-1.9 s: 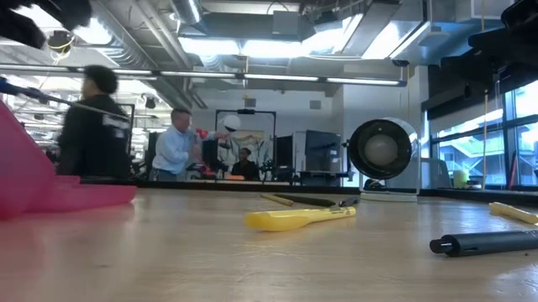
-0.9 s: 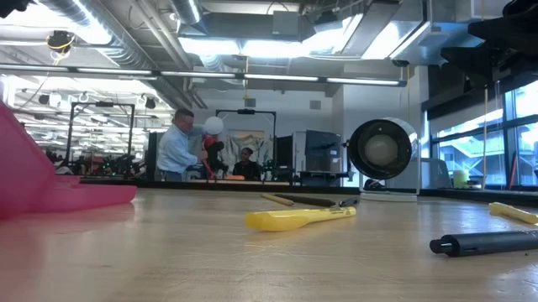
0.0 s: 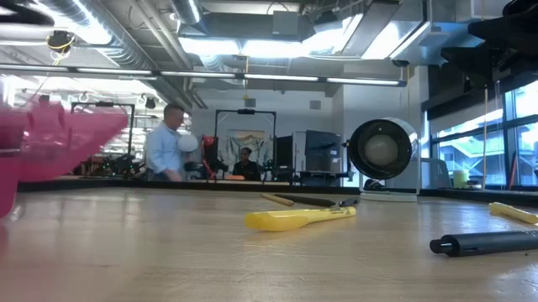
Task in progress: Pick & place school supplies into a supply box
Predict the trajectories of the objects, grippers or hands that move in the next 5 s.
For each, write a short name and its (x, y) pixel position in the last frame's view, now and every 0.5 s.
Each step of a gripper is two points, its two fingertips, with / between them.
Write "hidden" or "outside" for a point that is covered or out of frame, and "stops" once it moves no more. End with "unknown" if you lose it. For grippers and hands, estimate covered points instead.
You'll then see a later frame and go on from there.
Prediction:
pink plastic supply box: (40, 151) (40, 147) (40, 170) (40, 163) (40, 152) (40, 153) (40, 157) stops
robot's left gripper: outside outside outside outside outside outside (198, 73)/(204, 68) (220, 75)/(229, 71) (266, 21)/(271, 9) (254, 45)/(253, 32) (237, 27)/(234, 13)
robot's right gripper: (469, 18)/(442, 42) (469, 17)/(442, 40) (469, 11)/(442, 34) (469, 11)/(442, 34) (469, 11)/(442, 34) (469, 11)/(442, 33) (469, 25)/(442, 43) (469, 31)/(442, 46) (469, 20)/(436, 40) (519, 69)/(467, 84) outside

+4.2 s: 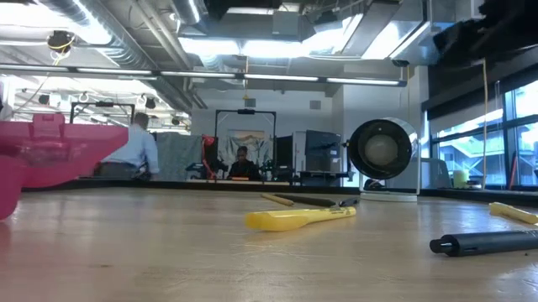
robot's left gripper: (278, 3)/outside (240, 35)/(237, 20) (237, 28)/(234, 14) stops
robot's right gripper: (472, 45)/(436, 61) outside/(504, 111) outside outside outside outside outside outside outside outside outside

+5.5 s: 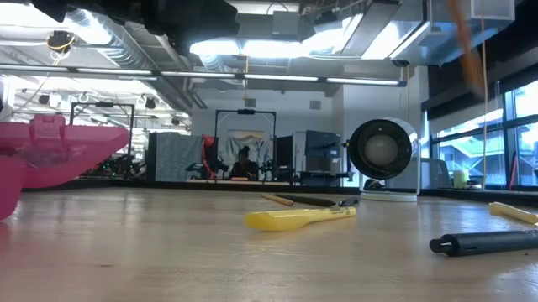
orange pencil: (465, 42) (321, 23) (248, 26) (219, 22) (216, 15) (210, 20) (92, 28) hidden hidden hidden hidden
robot's left gripper: (238, 26)/(235, 14) (239, 5)/outside outside outside outside outside (111, 33)/(110, 31) outside outside outside outside
robot's right gripper: outside outside outside outside outside outside outside/(332, 11) (345, 22)/(337, 40) (401, 51)/(391, 69) (522, 104)/(488, 124) outside

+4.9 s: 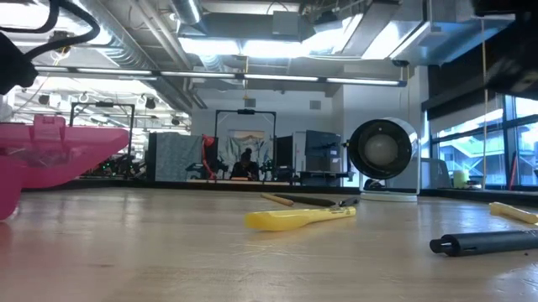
light blue pen: hidden hidden hidden hidden hidden hidden hidden hidden (452, 18) (343, 7) (327, 7)

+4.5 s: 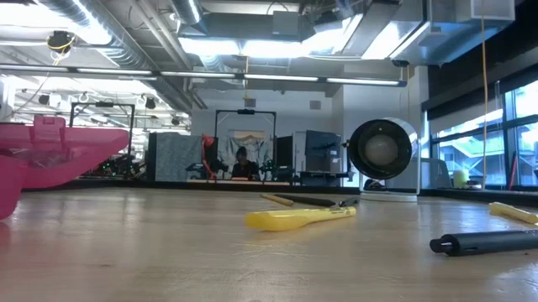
light blue pen: (343, 7) (327, 7) (312, 7) (213, 34) (98, 64) (37, 25) hidden hidden hidden hidden hidden
robot's left gripper: outside outside outside outside (120, 58)/(119, 56) (20, 49)/(18, 47) outside outside outside (109, 55)/(105, 50) (114, 52)/(110, 48)
robot's right gripper: outside outside outside (463, 65)/(427, 80) (525, 72)/(476, 88) (434, 90)/(412, 92) (423, 90)/(404, 92) (427, 88)/(407, 93) (431, 90)/(405, 92) (497, 116)/(493, 108) (494, 144)/(518, 144)

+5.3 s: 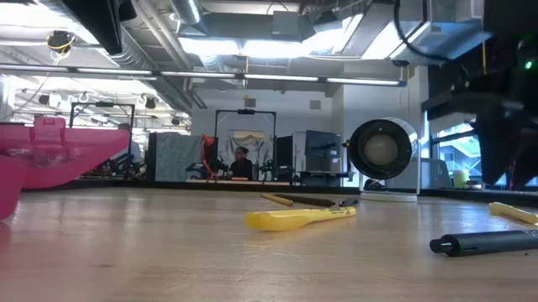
yellow highlighter: (516, 214) (516, 214) (509, 210) (446, 141) (383, 73) (319, 5) (283, 9) (272, 12) (272, 12) (204, 27) (84, 36)
robot's left gripper: (117, 53)/(113, 48) (117, 53)/(113, 48) (121, 50)/(117, 46) (181, 37)/(180, 33) (241, 45)/(239, 32) (269, 34)/(263, 19) (286, 42)/(282, 27) (286, 19)/(282, 8) (284, 12)/(283, 9) (231, 50)/(230, 48) (58, 71)/(55, 68)
robot's right gripper: (488, 174)/(519, 176) (487, 206)/(520, 206) (499, 209)/(510, 207) (498, 206)/(504, 204) (383, 115)/(386, 117) outside outside outside outside outside (333, 82)/(331, 91)

